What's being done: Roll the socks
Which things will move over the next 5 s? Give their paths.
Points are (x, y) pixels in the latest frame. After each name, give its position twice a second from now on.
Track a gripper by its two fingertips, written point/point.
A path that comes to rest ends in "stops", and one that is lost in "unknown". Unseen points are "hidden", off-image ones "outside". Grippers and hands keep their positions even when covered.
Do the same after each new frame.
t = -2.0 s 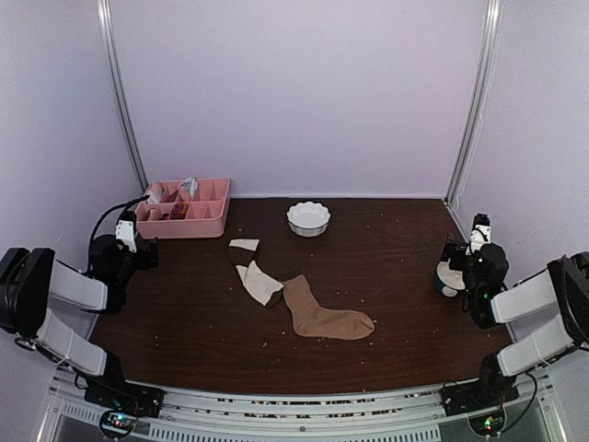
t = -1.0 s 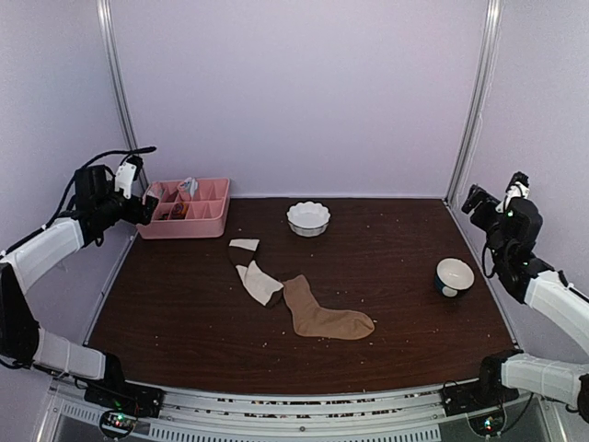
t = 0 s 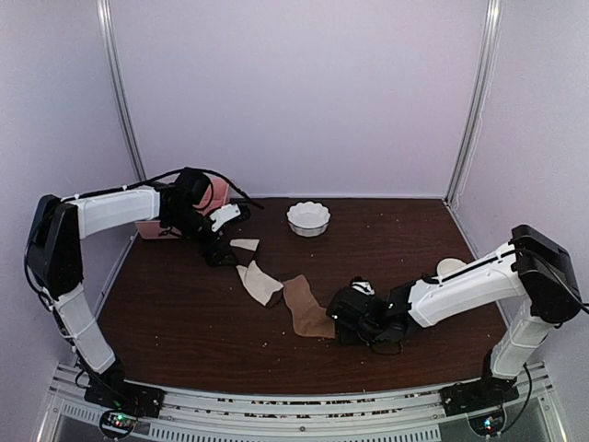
brown sock: (321, 315) (338, 301) (350, 297) (350, 297) (349, 298) (350, 300) (350, 309) (332, 330) (338, 336) (337, 325) (330, 311)
left gripper: (237, 262)/(230, 264) (257, 269)/(246, 272) (249, 264)/(236, 267) (215, 253)/(203, 257) (215, 264)/(200, 267) (221, 265)/(206, 268) (247, 268)/(232, 270) (245, 274)/(231, 275) (235, 295)/(228, 281) (236, 305)/(228, 289) (229, 304)/(222, 290)
right gripper: (339, 341)/(346, 343) (364, 313)/(370, 316) (349, 247)/(350, 263) (279, 275)/(283, 287) (280, 286)/(284, 295) (289, 290)/(292, 296) (288, 306)/(292, 313) (280, 341)/(287, 347) (334, 316)/(344, 324) (348, 299)/(353, 306) (315, 269)/(320, 275)

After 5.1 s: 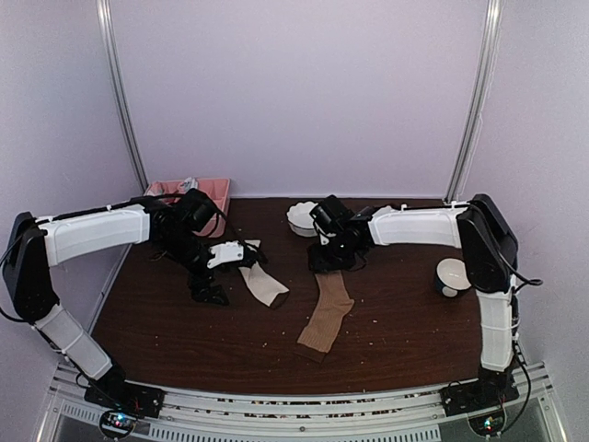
left gripper: (228, 304)/(221, 290) (235, 292)/(227, 279) (235, 288)/(227, 275) (221, 277)/(213, 268) (227, 306)/(217, 292) (251, 334)/(240, 318) (278, 349)/(269, 333) (290, 353)/(285, 340) (297, 348)/(293, 340) (297, 347)/(294, 339) (292, 350)/(289, 339)
right gripper: (310, 264)/(315, 271) (321, 308)/(332, 326) (316, 371)/(328, 384) (313, 370)/(324, 384) (316, 355)/(326, 368) (311, 349)/(321, 353) (312, 349)/(320, 352) (313, 344)/(320, 349) stops

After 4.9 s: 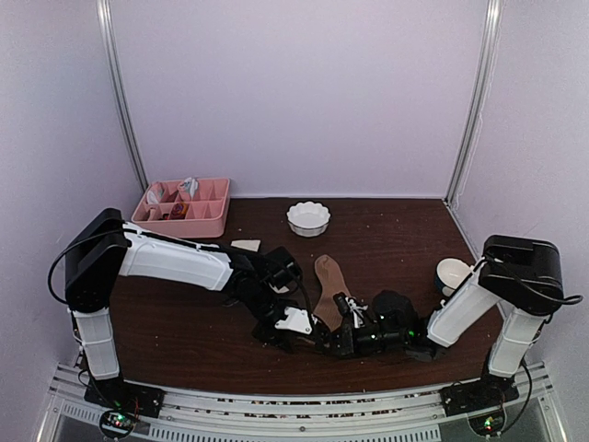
brown sock: (326, 303) (326, 302) (326, 302) (322, 301) (311, 300) (305, 299) (307, 297) stops
left gripper: (292, 351)/(289, 339) (293, 346)/(291, 336) (294, 341)/(292, 334) (292, 339)/(291, 333) (284, 342)/(284, 336) (280, 343)/(280, 337) (283, 341)/(285, 336) (282, 344)/(285, 339) (283, 346)/(288, 341) (280, 342)/(283, 335) (275, 337)/(275, 326)
right gripper: (315, 345)/(321, 350) (319, 336)/(326, 341) (324, 326)/(330, 333) (321, 316)/(328, 323) (304, 303)/(311, 310) (309, 292)/(321, 305) (354, 291)/(368, 316) (325, 347)/(344, 361) (302, 358)/(317, 368) (302, 352)/(316, 361) (306, 345)/(319, 353)

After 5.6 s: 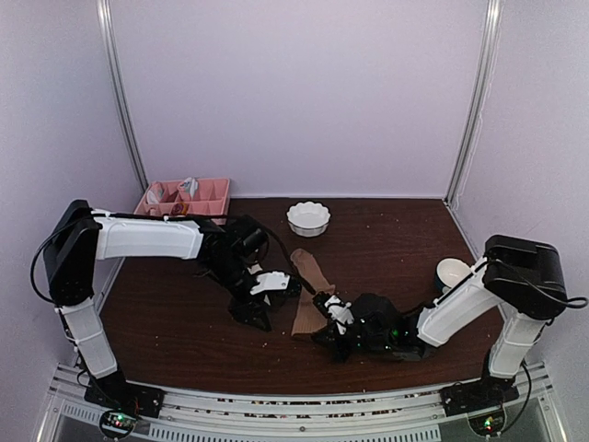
left gripper: (269, 331)/(266, 316) (277, 333)/(275, 321) (285, 334)/(284, 325) (291, 336)/(291, 328) (294, 336)/(294, 327) (296, 332)/(295, 327) (295, 336)/(295, 330) (289, 345)/(292, 339) (286, 348)/(291, 343) (285, 346)/(290, 341) (284, 344)/(285, 337)
right gripper: (311, 336)/(324, 343) (312, 333)/(323, 339) (312, 329)/(321, 335) (313, 327)/(320, 332) (313, 327)/(320, 332) (314, 327)/(321, 332) (314, 336)/(324, 342) (313, 361)/(329, 370) (310, 369)/(327, 380) (306, 364)/(318, 376) (307, 356)/(319, 366)

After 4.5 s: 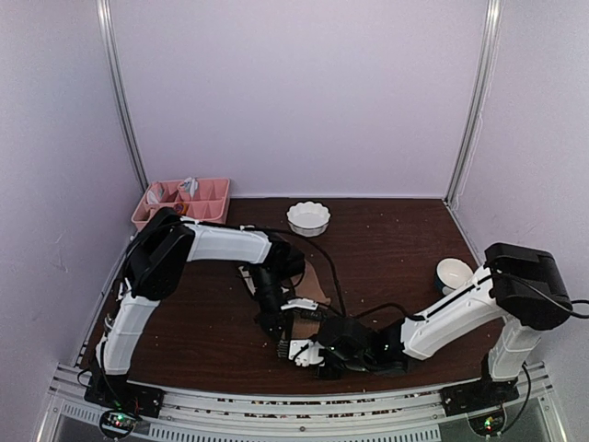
left gripper: (285, 346)/(290, 342) (284, 344)/(286, 337) (282, 346)/(278, 333) (289, 341)/(285, 330) (297, 336)/(296, 328) (291, 340)/(290, 328) (291, 341)/(288, 330) (296, 339)/(294, 330) (301, 337)/(300, 330) (292, 338)/(287, 327) (294, 343)/(290, 333)
right gripper: (306, 364)/(318, 376) (307, 356)/(319, 367) (310, 343)/(320, 348) (311, 337)/(320, 341) stops

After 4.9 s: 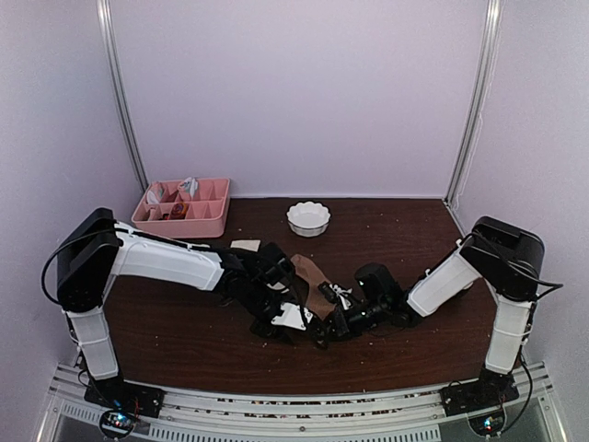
brown sock: (316, 295) (316, 295) (316, 295) (316, 295) (318, 296) (315, 302) (311, 308) (311, 306) (312, 304) (315, 300) (319, 298)
left gripper: (293, 343)/(289, 333) (297, 340)/(296, 333) (299, 340)/(298, 333) (303, 336)/(302, 331) (302, 332)/(302, 327) (299, 341)/(301, 336) (297, 350)/(301, 345) (296, 349)/(301, 344) (296, 346)/(300, 342) (290, 338)/(294, 332) (282, 325)/(281, 311)
right gripper: (312, 336)/(319, 340) (312, 336)/(319, 340) (312, 336)/(319, 340) (313, 336)/(320, 340) (323, 331)/(329, 338) (345, 331)/(355, 345) (367, 331)/(381, 352) (349, 342)/(362, 361) (327, 356)/(338, 370) (320, 351)/(329, 363) (316, 333)/(326, 339)

